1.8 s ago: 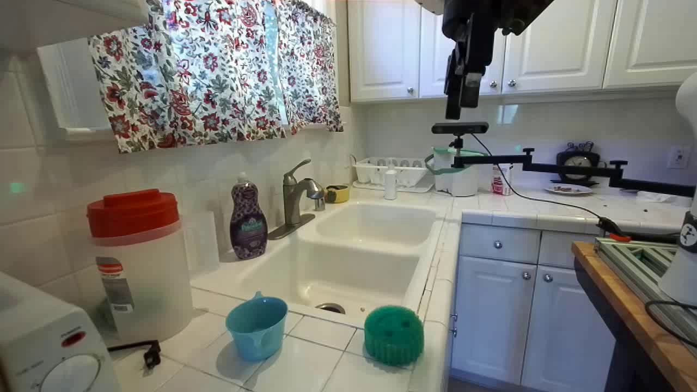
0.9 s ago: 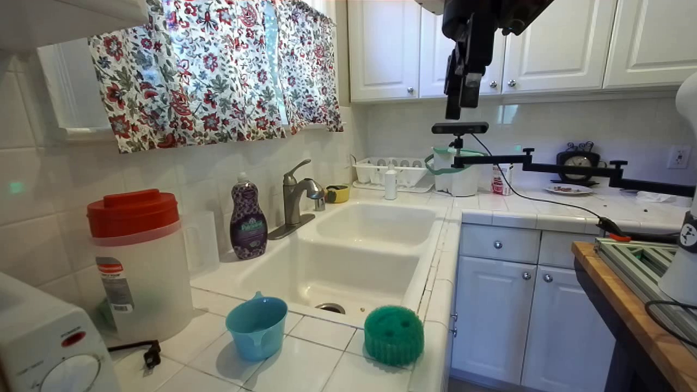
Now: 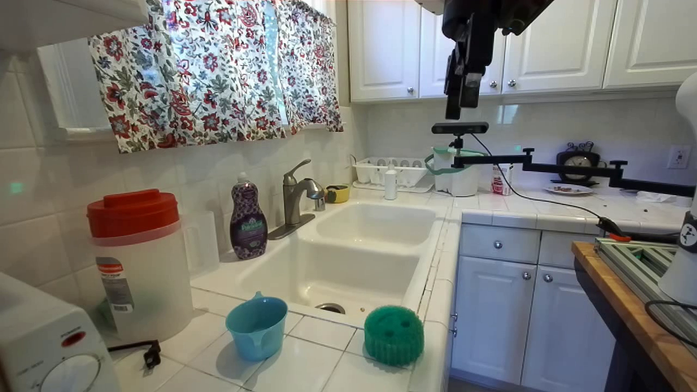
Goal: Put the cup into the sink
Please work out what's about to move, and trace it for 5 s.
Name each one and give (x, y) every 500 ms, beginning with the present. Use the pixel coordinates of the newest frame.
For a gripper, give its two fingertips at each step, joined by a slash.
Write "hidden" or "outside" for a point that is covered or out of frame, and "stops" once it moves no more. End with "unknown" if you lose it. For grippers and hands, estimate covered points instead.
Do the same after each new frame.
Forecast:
gripper: (451, 118)/(466, 108) (451, 118)/(466, 108) (451, 118)/(466, 108) (451, 118)/(466, 108) (451, 118)/(466, 108) (450, 118)/(465, 109) (409, 116)/(407, 108) (379, 126)/(358, 117) (374, 139)/(347, 131) (377, 144)/(350, 138) (363, 176)/(332, 170)

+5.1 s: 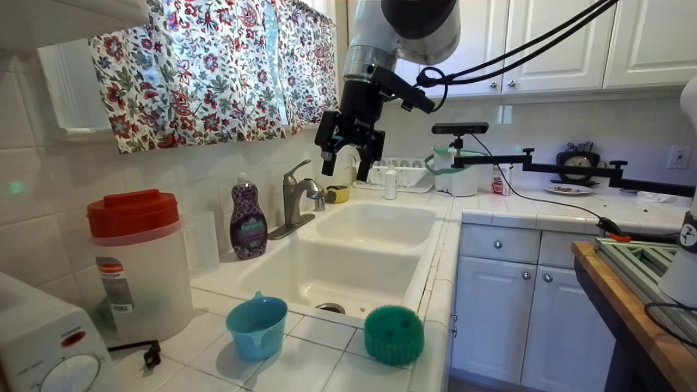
gripper: (360, 179)/(329, 175) (344, 200)/(310, 199) (342, 202)/(308, 201) (350, 224)/(317, 228) (319, 244)/(285, 252) (304, 264)/(268, 278) (303, 275)/(268, 292) (307, 286)/(273, 307) (307, 289)/(274, 310) (300, 291)/(266, 314) (301, 292)/(267, 315)

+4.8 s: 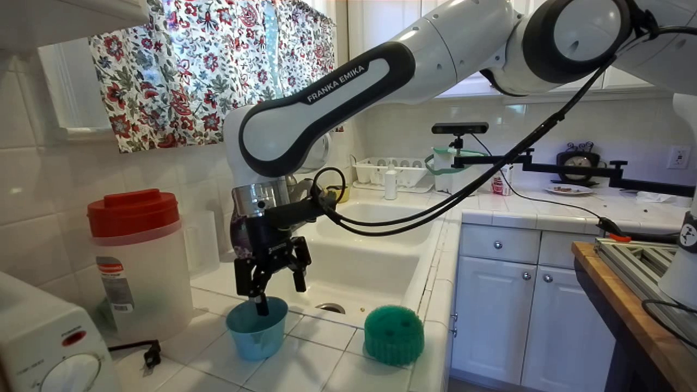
blue plastic cup: (257, 327) (257, 327) (257, 327) (257, 327) (257, 327) (259, 328) (262, 328) (261, 317) (268, 299) (294, 291) (308, 293)
gripper: (300, 291)/(266, 314) (302, 300)/(269, 325) (294, 316)/(275, 330) (294, 316)/(276, 331) (294, 317)/(276, 330) (293, 317)/(277, 329) (286, 321)/(283, 324) (281, 310)/(278, 312) (290, 299)/(287, 300) (315, 295)/(312, 295) (339, 298)/(336, 298)

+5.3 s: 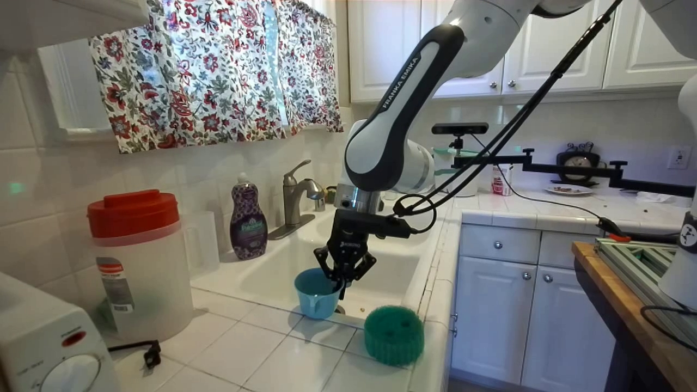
blue plastic cup: (317, 294) (324, 267) (334, 253) (345, 255) (337, 253) (340, 255) (334, 256) (328, 272) (326, 282) (327, 288) (328, 293)
gripper: (339, 297)/(336, 297) (343, 272)/(340, 271) (350, 260)/(347, 259) (360, 262)/(358, 261) (352, 260)/(350, 260) (355, 262)/(352, 261) (349, 262)/(347, 261) (344, 279)/(342, 279) (344, 288)/(341, 288) (345, 289)/(343, 289) (347, 293)/(345, 293)

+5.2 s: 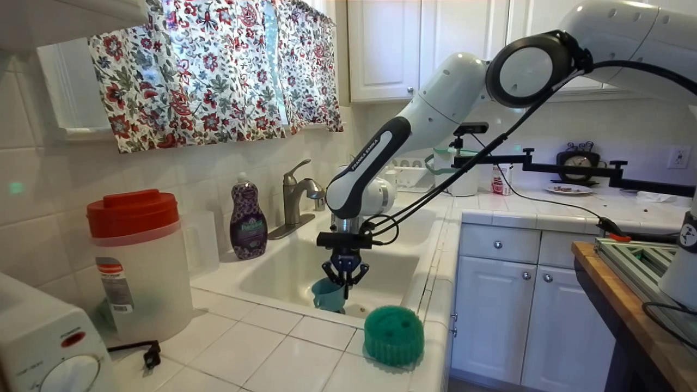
blue plastic cup: (329, 295) (325, 296) (322, 298) (321, 298) (320, 301) (323, 311) (327, 316) (330, 318) (332, 320) (334, 320) (326, 318)
gripper: (347, 298)/(344, 298) (344, 303)/(342, 302) (338, 299)/(336, 299) (337, 300)/(334, 300) (337, 302)/(335, 301) (340, 315)/(337, 315) (343, 317)/(341, 318) (347, 319)/(345, 320) (351, 318)/(349, 319) (354, 317)/(351, 318) (347, 315)/(345, 315)

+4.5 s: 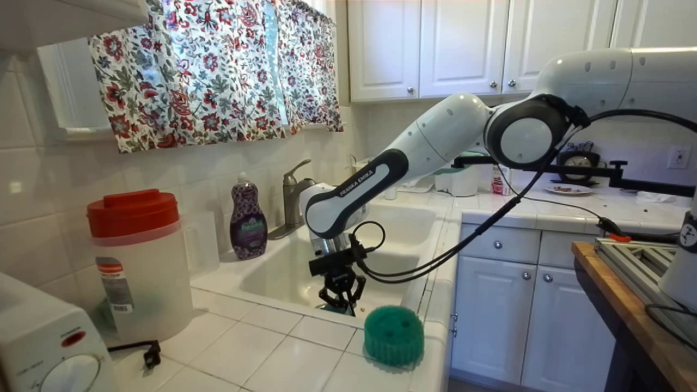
blue plastic cup: (334, 320) (325, 318) (317, 316) (314, 318) (315, 321) (316, 322) (314, 318) (314, 318) hidden hidden hidden
gripper: (354, 317)/(351, 318) (346, 314)/(343, 315) (332, 316)/(329, 316) (325, 318)/(323, 319) (326, 321)/(324, 322) (327, 323)/(325, 324) (325, 320)/(322, 320) (324, 319)/(322, 320) (328, 319)/(319, 320) (335, 314)/(309, 318) (340, 308)/(306, 318)

